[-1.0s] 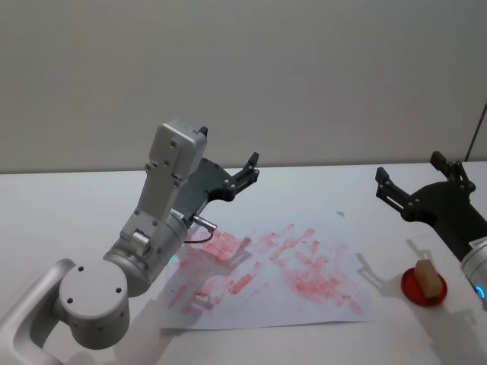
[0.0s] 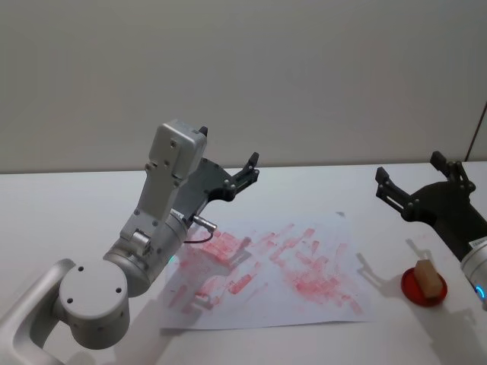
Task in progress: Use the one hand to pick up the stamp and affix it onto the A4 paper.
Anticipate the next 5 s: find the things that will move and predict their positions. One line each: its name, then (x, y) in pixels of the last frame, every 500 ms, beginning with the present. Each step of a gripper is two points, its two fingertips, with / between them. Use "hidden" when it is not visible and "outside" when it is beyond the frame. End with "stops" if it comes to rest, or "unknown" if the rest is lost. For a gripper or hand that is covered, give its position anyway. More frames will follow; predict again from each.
wooden stamp: (428, 278) (428, 278) (428, 278) (428, 278) (428, 278) (428, 278) (428, 278) (428, 278) (428, 275) (391, 253) (354, 232)
robot's right gripper: (380, 174)/(431, 159) (380, 174)/(431, 159) (386, 185)/(439, 170) (414, 225)/(470, 214) (415, 251)/(469, 241) (409, 269)/(461, 260) (409, 278)/(458, 269) (420, 279)/(445, 274) (427, 275)/(438, 273) (402, 239)/(412, 236) (357, 220)/(367, 215)

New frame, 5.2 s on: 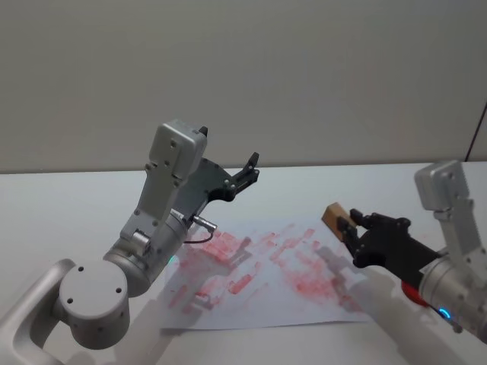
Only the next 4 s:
wooden stamp: (339, 223) (326, 246) (313, 268) (329, 249) (346, 229) (372, 228) (415, 255) (421, 266) (426, 274)
robot's right gripper: (341, 223)/(350, 218) (318, 253)/(326, 248) (314, 268)/(322, 263) (315, 258)/(322, 251) (333, 219)/(341, 212) (377, 229)/(387, 223) (417, 256)/(427, 252) (423, 267)/(433, 263) (424, 276)/(434, 271)

